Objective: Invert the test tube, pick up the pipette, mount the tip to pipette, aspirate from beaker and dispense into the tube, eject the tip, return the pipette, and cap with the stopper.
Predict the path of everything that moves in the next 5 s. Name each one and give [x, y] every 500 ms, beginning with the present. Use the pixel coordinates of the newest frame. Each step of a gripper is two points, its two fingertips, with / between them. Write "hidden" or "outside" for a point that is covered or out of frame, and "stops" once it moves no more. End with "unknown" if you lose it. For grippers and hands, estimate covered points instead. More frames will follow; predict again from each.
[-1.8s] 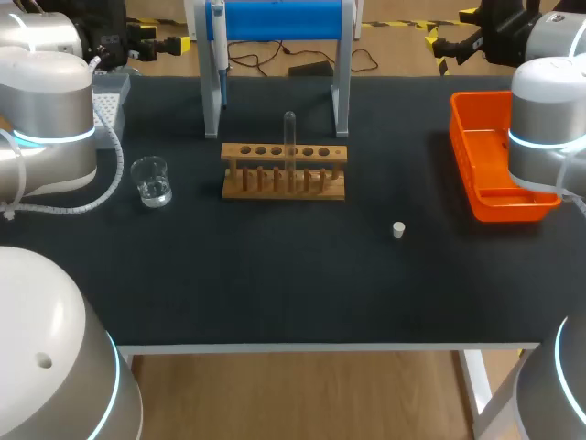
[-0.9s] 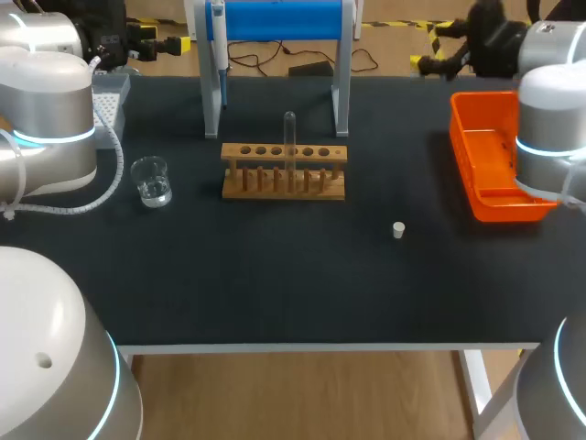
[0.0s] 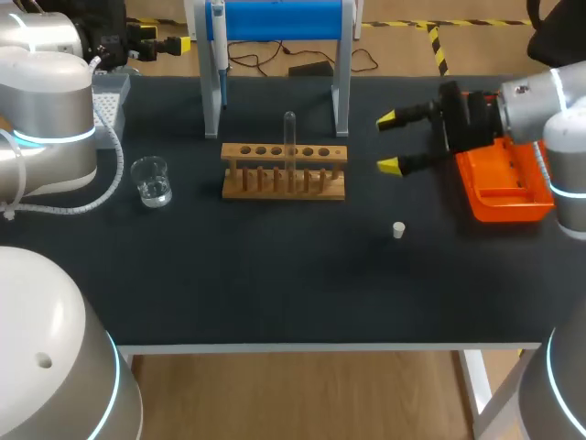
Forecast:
robot's left gripper: [158, 31]/[187, 40] [171, 36]/[198, 51] [192, 88]/[217, 119] [193, 92]/[220, 124] [214, 105]/[232, 139] [224, 122]/[239, 158] stops
robot's right gripper: [375, 165]/[374, 130] [377, 165]/[375, 130] [377, 165]/[374, 130] [377, 165]/[374, 130] [377, 165]/[374, 130] [377, 165]/[374, 130] [376, 164]/[373, 130] [333, 158]/[326, 123] [312, 152]/[303, 119] [297, 148]/[289, 118] [290, 148]/[282, 119]

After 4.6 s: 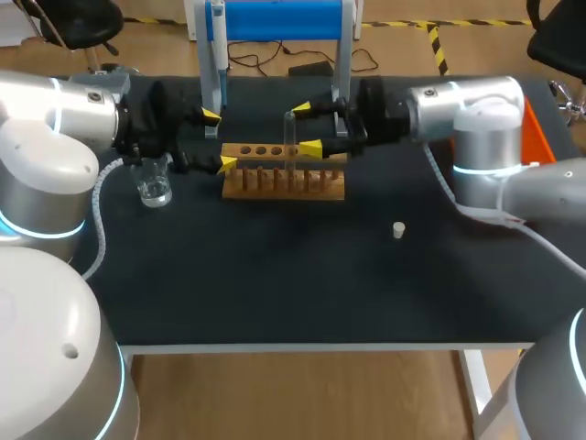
clear glass test tube: [290, 151] [290, 151] [290, 151] [290, 151] [290, 151] [290, 151] [291, 151] [292, 147] [292, 141] [292, 134] [291, 128]
robot's right gripper: [296, 147]/[289, 117] [288, 148]/[280, 119] [281, 147]/[274, 121] [278, 141]/[273, 124] [276, 135]/[275, 128] [276, 136]/[275, 129] [277, 135]/[276, 129] [278, 129]/[276, 122] [279, 121]/[278, 114] [278, 114]/[277, 107] [277, 106]/[276, 99]

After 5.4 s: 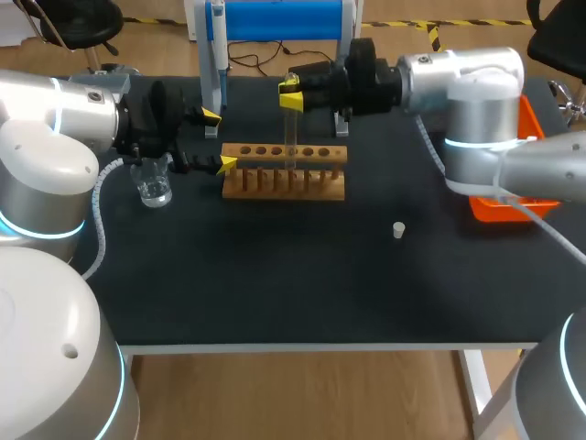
clear glass test tube: [291, 122] [303, 120] [309, 118] [310, 112] [318, 120] [325, 128] [331, 134] [333, 140] stops
robot's left gripper: [220, 123]/[235, 159] [220, 123]/[235, 159] [220, 123]/[235, 159] [220, 123]/[235, 159] [220, 123]/[235, 159] [220, 123]/[235, 159] [220, 123]/[235, 159] [220, 123]/[235, 159] [220, 123]/[235, 159] [220, 123]/[235, 159] [233, 117]/[244, 161]
robot's right gripper: [276, 98]/[275, 92] [289, 92]/[288, 85] [294, 94]/[293, 87] [296, 75]/[295, 73] [292, 79]/[291, 82] [293, 92]/[293, 100] [308, 101]/[307, 111] [309, 104]/[308, 113] stops

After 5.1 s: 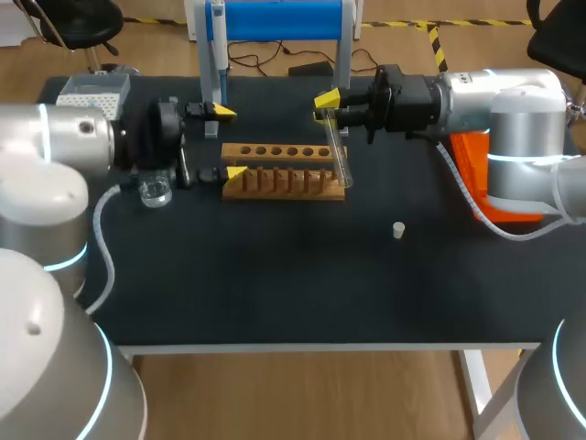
robot's left gripper: [235, 118]/[245, 165] [235, 122]/[240, 176] [262, 120]/[266, 172] [294, 124]/[291, 171] [317, 124]/[310, 166] [346, 125]/[336, 164] [357, 137]/[350, 176] [361, 144]/[353, 184] [362, 147]/[354, 180] [360, 161]/[358, 172] [360, 163]/[358, 173]

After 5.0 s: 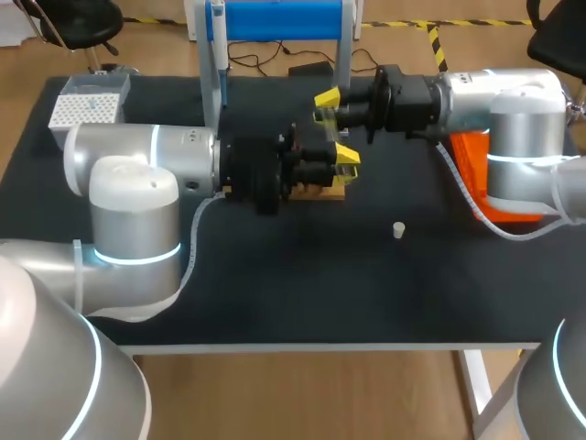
clear glass test tube: [335, 140] [334, 140] [334, 140] [334, 140] [334, 140] [334, 140] [334, 140] [334, 140] [334, 140] [334, 140] [323, 132]
robot's left gripper: [360, 163]/[358, 173] [359, 163]/[357, 173] [359, 163]/[357, 173] [359, 163]/[357, 173] [359, 163]/[357, 173] [359, 163]/[357, 173] [359, 163]/[357, 173] [359, 163]/[357, 173] [359, 163]/[357, 173] [359, 163]/[357, 173] [341, 137]/[341, 149]
robot's right gripper: [312, 104]/[311, 114] [313, 88]/[309, 129] [323, 93]/[320, 126] [358, 105]/[355, 115] [355, 114]/[354, 100] [358, 143]/[354, 118] [336, 153]/[328, 123] [323, 160]/[317, 130] [322, 167]/[317, 136] stops

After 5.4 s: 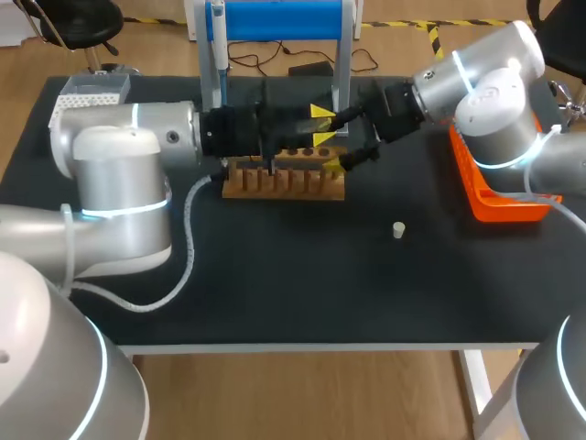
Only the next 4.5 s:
clear glass test tube: [313, 126] [314, 125] [312, 123] [307, 120] [302, 117] [299, 111] [297, 104] stops
robot's left gripper: [335, 118]/[336, 130] [337, 117]/[337, 129] [333, 114]/[334, 126] [315, 85]/[318, 94] [313, 76]/[316, 84] [312, 68]/[314, 75] [310, 61]/[312, 69] [307, 57]/[309, 64] [304, 54]/[306, 60] [305, 61]/[307, 68]

